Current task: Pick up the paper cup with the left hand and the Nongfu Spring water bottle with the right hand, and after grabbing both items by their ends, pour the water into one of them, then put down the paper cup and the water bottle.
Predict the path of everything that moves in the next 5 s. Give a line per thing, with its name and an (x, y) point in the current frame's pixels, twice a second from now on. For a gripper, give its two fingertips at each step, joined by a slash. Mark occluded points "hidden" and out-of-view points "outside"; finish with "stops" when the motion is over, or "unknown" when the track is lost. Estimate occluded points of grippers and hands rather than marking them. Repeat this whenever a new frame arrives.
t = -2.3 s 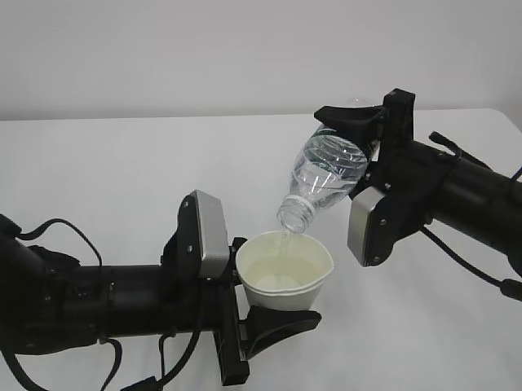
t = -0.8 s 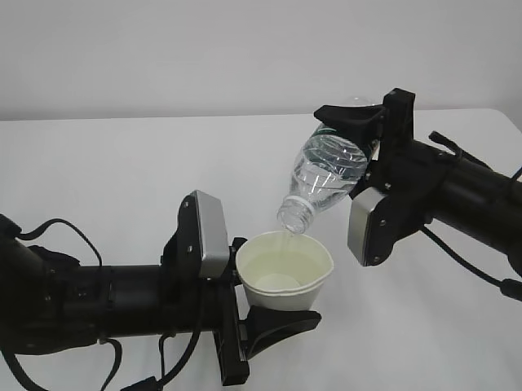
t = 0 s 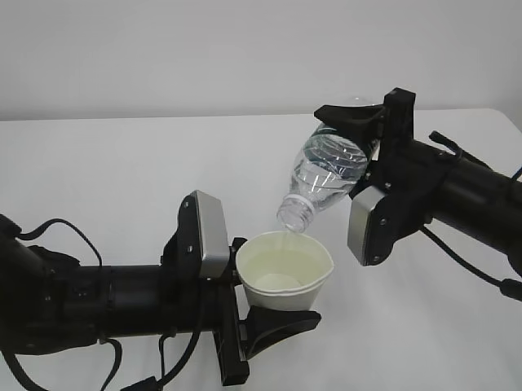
clear plastic water bottle: (333, 162) (334, 159) (334, 152) (338, 143) (343, 131) (349, 125) (360, 122) (379, 107) (403, 102) (418, 114) (413, 135)
robot's right gripper: (321, 148)/(323, 114) (320, 149)/(325, 112) (318, 150)/(329, 111) (317, 148)/(333, 109) (315, 147)/(336, 110) (314, 146)/(337, 112) (321, 149)/(348, 120) (334, 136)/(364, 114) (365, 122)/(398, 109) (384, 136)/(419, 124) (381, 163)/(414, 152)

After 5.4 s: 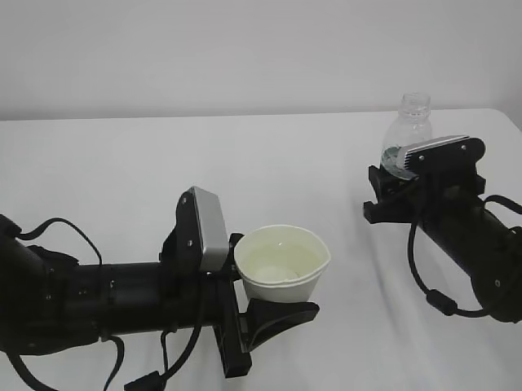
white paper cup: (281, 271) (272, 251) (259, 227) (243, 210) (212, 191) (184, 179) (163, 169) (133, 159) (107, 151) (83, 146) (59, 142)
robot's left gripper: (296, 267)/(312, 306) (290, 253)/(308, 289) (271, 225)/(294, 252) (254, 210)/(278, 232) (222, 193)/(245, 211) (196, 182)/(220, 197) (174, 173)/(198, 186) (143, 164)/(168, 175) (112, 157)/(138, 166) (88, 152)/(116, 159) (59, 150)/(88, 155)

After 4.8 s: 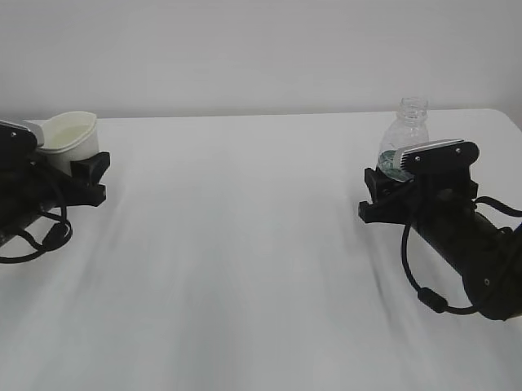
white paper cup: (69, 143) (44, 142) (50, 156) (55, 171) (60, 181) (65, 183) (72, 182) (78, 172) (82, 162) (79, 158) (78, 158)
robot's left gripper: (72, 151)/(101, 157) (48, 150)/(78, 154) (55, 172)/(83, 176) (57, 177)/(85, 181) (62, 191)/(89, 195) (67, 189)/(94, 194) (72, 191)/(99, 196) (79, 180)/(104, 184) (80, 168)/(106, 172) (77, 165)/(103, 168) (77, 165)/(103, 168)

